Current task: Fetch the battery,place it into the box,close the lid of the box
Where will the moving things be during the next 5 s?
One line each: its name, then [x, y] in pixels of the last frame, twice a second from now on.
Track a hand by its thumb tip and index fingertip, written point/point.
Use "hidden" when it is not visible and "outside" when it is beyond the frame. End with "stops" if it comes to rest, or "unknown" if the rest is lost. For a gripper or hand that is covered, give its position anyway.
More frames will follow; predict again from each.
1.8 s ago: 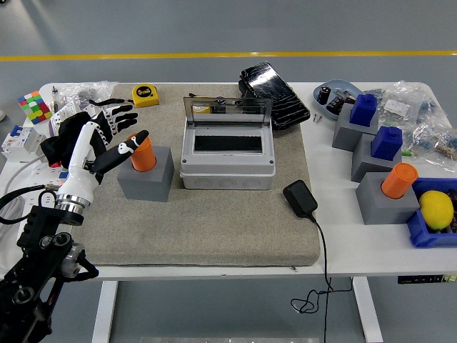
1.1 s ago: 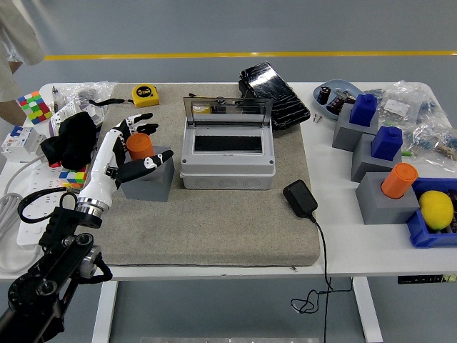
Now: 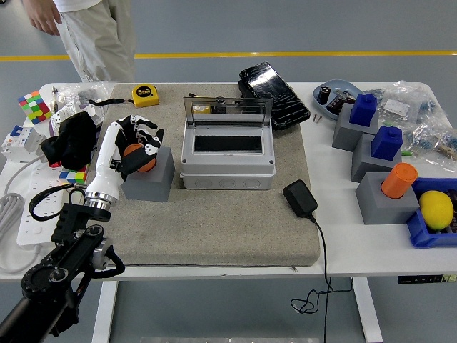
black and white robot hand: [161, 131]/[156, 127] [164, 125]/[162, 124] [167, 125]/[165, 124] [167, 122]/[165, 121] [166, 118]/[164, 118] [165, 120]/[162, 120] [172, 124]/[163, 103] [176, 132]/[156, 96] [170, 133]/[153, 105] [171, 137]/[156, 116] [167, 133]/[158, 127]
human hand on the left: [60, 23]/[58, 35] [124, 53]/[123, 65] [131, 65]/[126, 73] [152, 58]/[147, 66] [143, 61]/[139, 69] [143, 69]/[139, 76] [141, 67]/[137, 75] stops
human hand on the right: outside outside [274, 41]/[276, 48] [311, 66]/[313, 74] [301, 69]/[301, 76] [303, 69]/[305, 76] [301, 68]/[302, 75] stops

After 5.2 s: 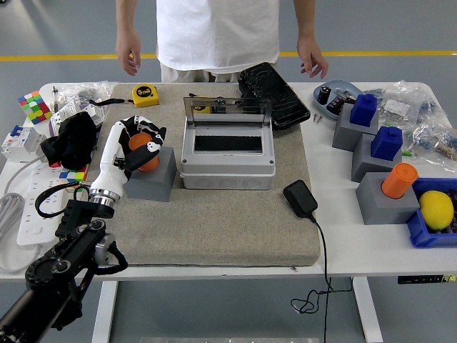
orange cylindrical battery: [144, 152] [150, 144] [189, 122] [224, 136] [218, 134] [218, 136] [216, 142] [216, 143] [216, 143] [223, 143] [237, 144]
black and white robot hand: [164, 129]/[159, 131] [171, 118]/[165, 123] [221, 122]/[221, 113] [255, 148]/[257, 134] [247, 149]/[248, 132] [251, 151]/[257, 125] [269, 157]/[270, 107] [253, 156]/[252, 110] [210, 160]/[203, 121] [227, 172]/[221, 135] [260, 169]/[255, 131]
human hand on the right: [301, 66]/[301, 72] [303, 65]/[303, 71] [301, 67]/[304, 74] [230, 78]/[232, 99] [219, 91]/[224, 113] [219, 91]/[224, 115] stops

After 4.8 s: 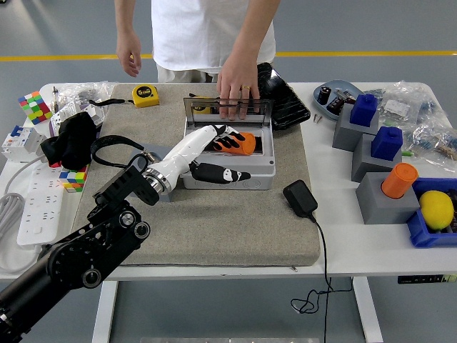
transparent box lid: [228, 111] [228, 111] [228, 111] [228, 111] [228, 119] [228, 134] stops
black and white robot hand: [250, 176]/[244, 139] [276, 158]/[271, 120] [251, 118]/[243, 73] [241, 129]/[229, 91] [246, 149]/[236, 109] [245, 164]/[236, 127] [187, 110]/[174, 79] [112, 88]/[101, 66] [59, 81]/[52, 66] [62, 82]/[56, 68] [64, 82]/[58, 68]
human hand on the left: [139, 68]/[136, 76] [135, 69]/[132, 78] [117, 62]/[114, 69] [137, 54]/[134, 62] [146, 47]/[142, 54] [143, 42]/[140, 49] outside outside outside outside outside
human hand on the right: [218, 92]/[224, 117] [217, 92]/[223, 116] [213, 96]/[222, 116] [218, 91]/[223, 117] [220, 94]/[223, 114] [217, 94]/[222, 116] [152, 65]/[163, 73] outside outside outside outside

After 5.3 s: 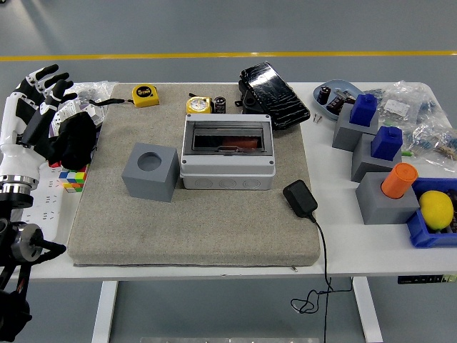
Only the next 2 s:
black and white robot hand: [63, 81]/[57, 67] [64, 81]/[59, 67] [65, 86]/[61, 74] [67, 90]/[64, 77] [71, 95]/[69, 83]

